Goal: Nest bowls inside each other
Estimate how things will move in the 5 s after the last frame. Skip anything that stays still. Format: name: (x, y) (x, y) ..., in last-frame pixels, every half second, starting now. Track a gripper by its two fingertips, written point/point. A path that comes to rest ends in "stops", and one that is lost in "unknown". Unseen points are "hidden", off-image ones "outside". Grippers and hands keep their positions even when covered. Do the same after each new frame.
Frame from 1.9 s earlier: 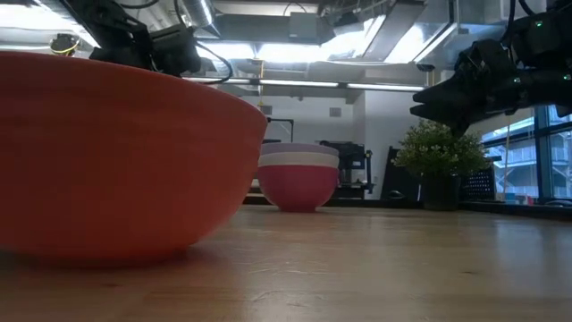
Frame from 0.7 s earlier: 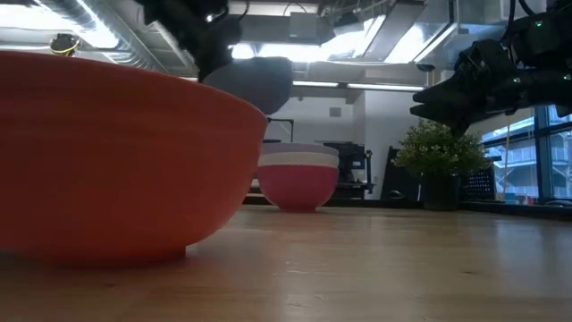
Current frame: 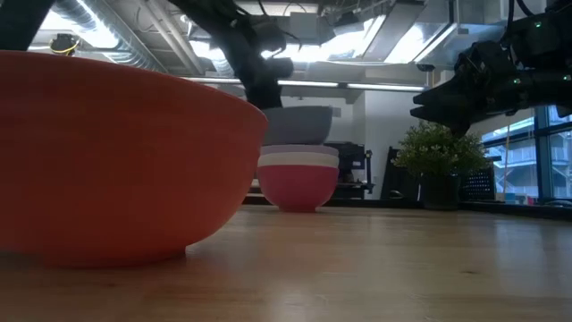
gray-blue bowl: (291, 130) (294, 142) (298, 152) stops
robot's left gripper: (286, 124)/(286, 124) (288, 137)/(288, 137) (296, 146)/(297, 145) (302, 140)/(305, 138) (296, 77)/(299, 74) (247, 73)/(250, 68) (192, 82)/(193, 76) (109, 106)/(102, 97) (72, 114)/(60, 104) (77, 116)/(65, 105) (59, 140)/(45, 130)

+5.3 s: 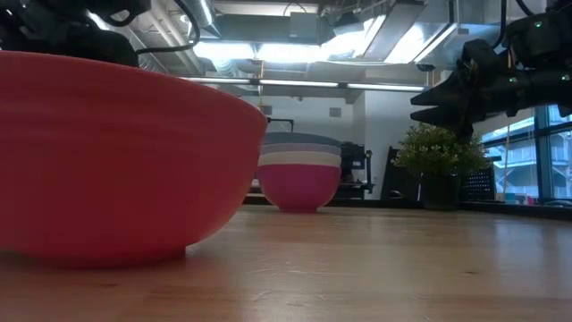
black bowl: hidden hidden hidden hidden hidden (225, 84) (257, 94) (289, 104) (297, 131) (299, 146) (300, 146)
robot's left gripper: (55, 154)/(40, 146) (59, 158)/(45, 150) (48, 164)/(46, 163) (75, 168)/(75, 168) (138, 131)/(138, 131) (214, 84)/(214, 84) (262, 70)/(262, 70) (284, 90)/(284, 90) (284, 129)/(284, 129) (292, 126)/(292, 125) (297, 124)/(298, 123)

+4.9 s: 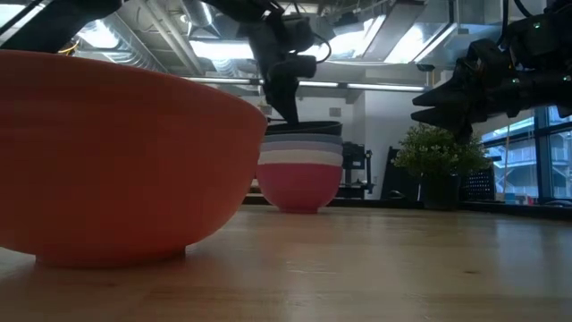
robot's left gripper: (296, 125)/(297, 123) (293, 126)/(294, 124) (294, 125)/(295, 124) (300, 122)/(300, 122) (306, 115)/(306, 116) (296, 44)/(296, 36) (261, 48)/(254, 30) (220, 97)/(212, 81) (201, 106)/(190, 87) (185, 107)/(174, 87) (188, 158)/(180, 146)
robot's right gripper: (414, 103)/(412, 116) (415, 102)/(412, 115) (415, 102)/(412, 115) (415, 102)/(412, 114) (415, 102)/(412, 114) (415, 102)/(412, 114) (414, 98)/(412, 111) (413, 92)/(410, 106) (412, 93)/(410, 108) (412, 93)/(410, 108) (415, 88)/(411, 104)

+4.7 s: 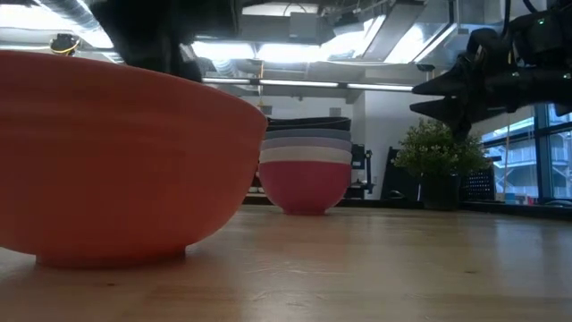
red bowl: (105, 158) (105, 158) (92, 150) (164, 106) (237, 62) (279, 69) (300, 110) (300, 121) (298, 117) (297, 117) (299, 134)
robot's left gripper: (189, 125)/(179, 106) (186, 172)/(179, 161) (186, 169)/(185, 169) (209, 137)/(209, 137) (249, 59)/(249, 59) (280, 75)/(280, 75) (302, 119)/(302, 119) (293, 128)/(293, 128) (290, 131)/(290, 131) (300, 121)/(302, 119) (305, 118)/(307, 116)

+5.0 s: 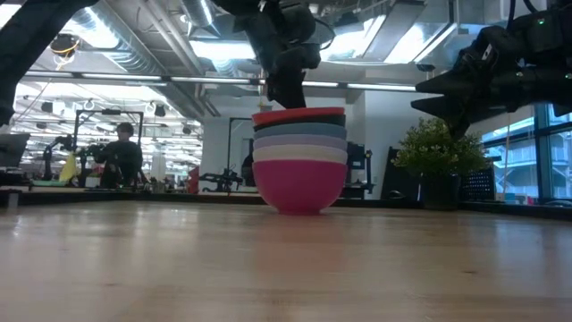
robot's left gripper: (305, 118)/(307, 116) (304, 118)/(306, 116) (306, 85)/(308, 82) outside (222, 5)/outside (186, 69)/(187, 64) (173, 108)/(174, 104) (164, 143)/(165, 140) (161, 154)/(162, 151) stops
robot's right gripper: (417, 89)/(412, 104) (417, 89)/(412, 104) (417, 90)/(412, 104) (417, 88)/(412, 102) (416, 84)/(411, 98) (414, 86)/(410, 99) (411, 92)/(409, 104) (411, 113)/(412, 123) (418, 142)/(420, 149) (415, 134)/(418, 142) (414, 127)/(417, 136)

